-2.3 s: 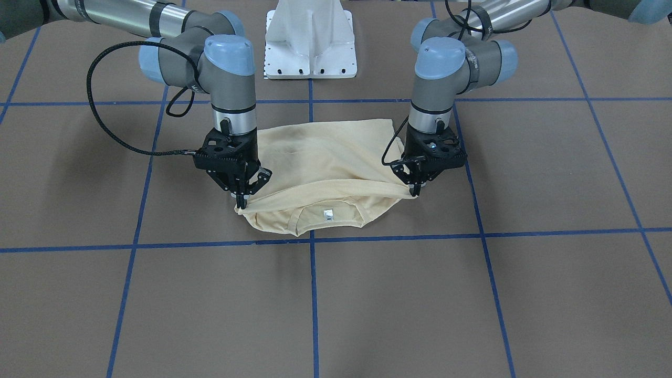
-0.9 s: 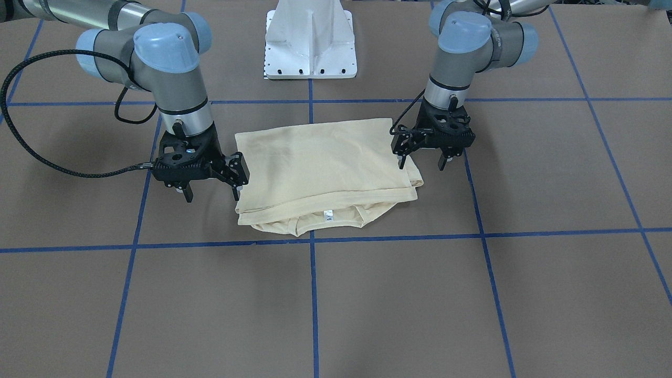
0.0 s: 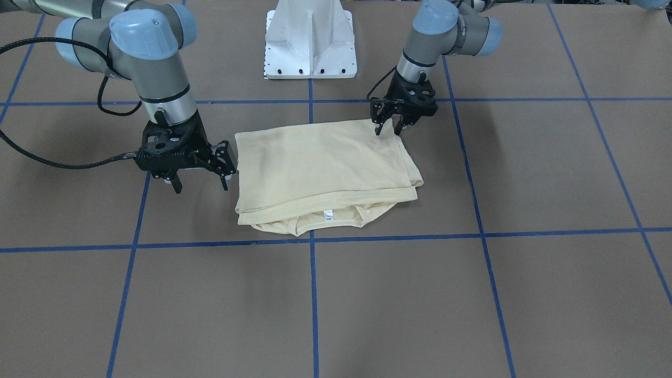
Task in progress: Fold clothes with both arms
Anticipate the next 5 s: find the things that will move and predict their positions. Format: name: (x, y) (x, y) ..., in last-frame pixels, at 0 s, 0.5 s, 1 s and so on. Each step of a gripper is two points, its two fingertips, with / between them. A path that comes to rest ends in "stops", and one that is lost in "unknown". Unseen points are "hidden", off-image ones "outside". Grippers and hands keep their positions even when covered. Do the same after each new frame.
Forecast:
cream T-shirt: (321, 175) (321, 175) (322, 175) (324, 175) (338, 188) (363, 214) (388, 240) (393, 249) (396, 255) stops
robot's left gripper: (397, 135)/(376, 134) (392, 132)/(376, 131) (392, 132)/(378, 131) (388, 132)/(388, 132) (412, 153)/(412, 153) (446, 222)/(446, 222) (455, 305)/(454, 305) (489, 314)/(468, 310) (509, 291)/(464, 280) stops
robot's right gripper: (226, 189)/(183, 192) (226, 189)/(183, 192) (227, 189)/(183, 192) (227, 189)/(183, 192) (227, 189)/(184, 192) (230, 188)/(187, 191) (232, 187)/(189, 190) (256, 190)/(214, 191) (324, 211)/(287, 203) (335, 210)/(311, 204) (342, 211)/(324, 207)

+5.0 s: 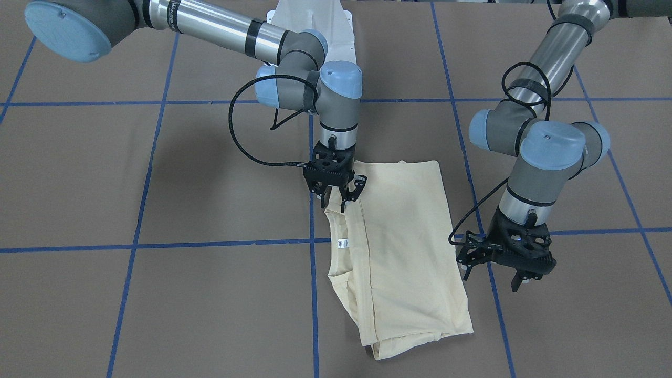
cream T-shirt: (396, 255) (396, 255) (381, 246) (365, 236) (351, 224) (337, 211) (331, 206) stops
robot's right gripper: (342, 211)/(324, 207) (341, 207)/(327, 204) (330, 206)/(330, 206) (294, 184)/(293, 184) (273, 151)/(273, 151) (279, 151)/(262, 150) (307, 168)/(270, 163) (315, 200)/(280, 192) (307, 202)/(272, 195) (300, 203)/(265, 196) (266, 209)/(230, 202)

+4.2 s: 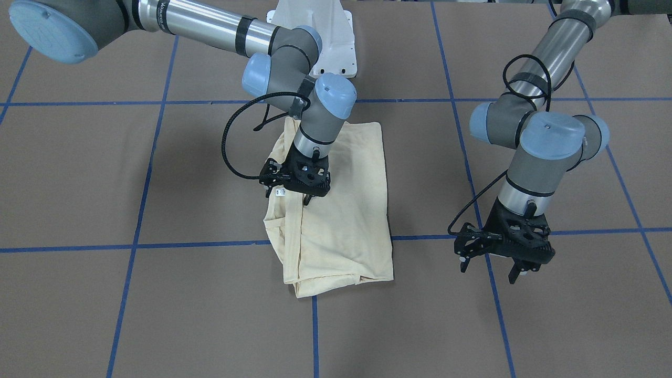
robot's left gripper: (508, 280)/(464, 270) (508, 280)/(464, 270) (508, 280)/(464, 270) (508, 280)/(464, 269) (490, 246)/(448, 235) (442, 167)/(408, 156) (408, 145)/(379, 138) (391, 139)/(372, 135) (387, 135)/(370, 132) stops
robot's right gripper: (304, 203)/(269, 196) (292, 205)/(257, 198) (243, 204)/(205, 199) (248, 183)/(207, 178) (269, 144)/(227, 144) (271, 140)/(233, 142) stops

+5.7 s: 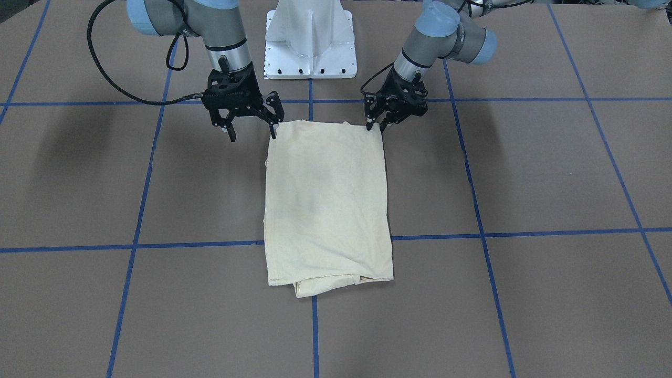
robot's left gripper: (379, 132)/(368, 129) (374, 129)/(371, 129) (370, 127)/(370, 127) (370, 127)/(369, 127) (368, 127)/(368, 127) (369, 127)/(368, 127) (369, 127)/(368, 127) (368, 127)/(368, 127) stops
robot's right gripper: (273, 138)/(236, 141) (273, 138)/(236, 141) (280, 145)/(244, 145) (296, 148)/(266, 142) (304, 147)/(275, 140) (306, 147)/(279, 141) (305, 147)/(281, 142) (304, 146)/(282, 142) (296, 143)/(288, 142) (291, 142)/(290, 142) (289, 135)/(289, 135)

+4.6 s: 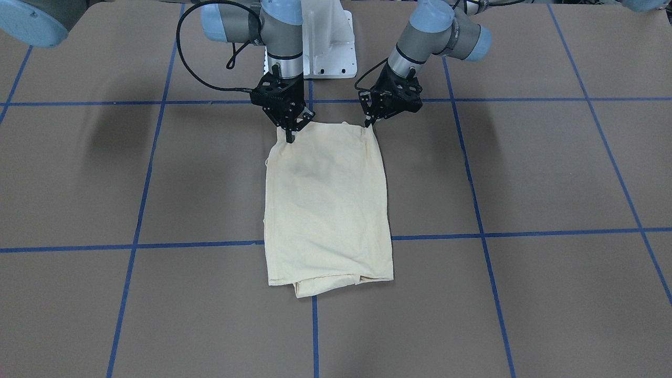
cream T-shirt: (328, 206) (324, 190) (321, 175) (323, 165) (325, 156) (326, 152) (326, 152) (326, 151) (326, 150) (327, 155) (327, 163)
robot's left gripper: (368, 126)/(367, 126) (363, 121)/(362, 121) (351, 83)/(350, 83) (347, 57)/(346, 57) (348, 61)/(347, 60) (348, 61)/(348, 61) (349, 61)/(348, 61) (348, 61)/(348, 61) (347, 60)/(347, 60) (345, 48)/(344, 48) (350, 81)/(349, 80)
robot's right gripper: (291, 142)/(290, 142) (288, 131)/(287, 131) (282, 96)/(281, 95) (276, 91)/(276, 91) (278, 103)/(271, 102) (290, 110)/(262, 109) (285, 119)/(263, 117) (277, 120)/(271, 120) (274, 116)/(274, 116) (269, 96)/(269, 96) (273, 125)/(273, 125)

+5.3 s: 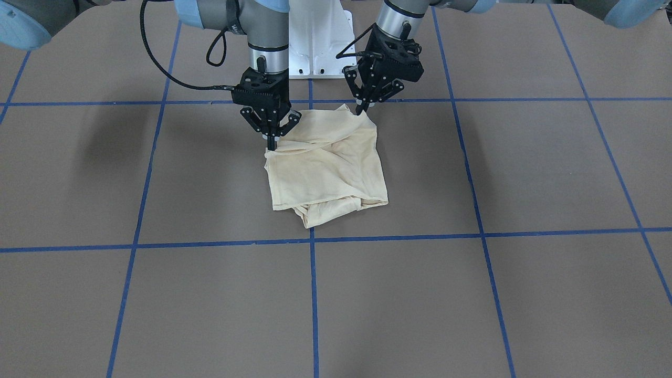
cream T-shirt: (327, 168) (328, 174) (329, 179) (329, 181) (327, 180) (327, 180) (327, 180) (327, 180) (325, 189) (323, 202) (319, 213)
robot's left gripper: (359, 113)/(359, 113) (388, 172)/(387, 172) (407, 210)/(390, 208) (447, 217)/(407, 207) (453, 217)/(413, 206) stops
robot's right gripper: (273, 149)/(272, 149) (285, 184)/(284, 184) (295, 199)/(279, 197) (326, 176)/(287, 170) (325, 153)/(291, 146) (323, 138)/(296, 133) (321, 129)/(297, 124) (319, 131)/(300, 128) (313, 157)/(303, 155) (296, 204)/(296, 204) (298, 233)/(296, 233)

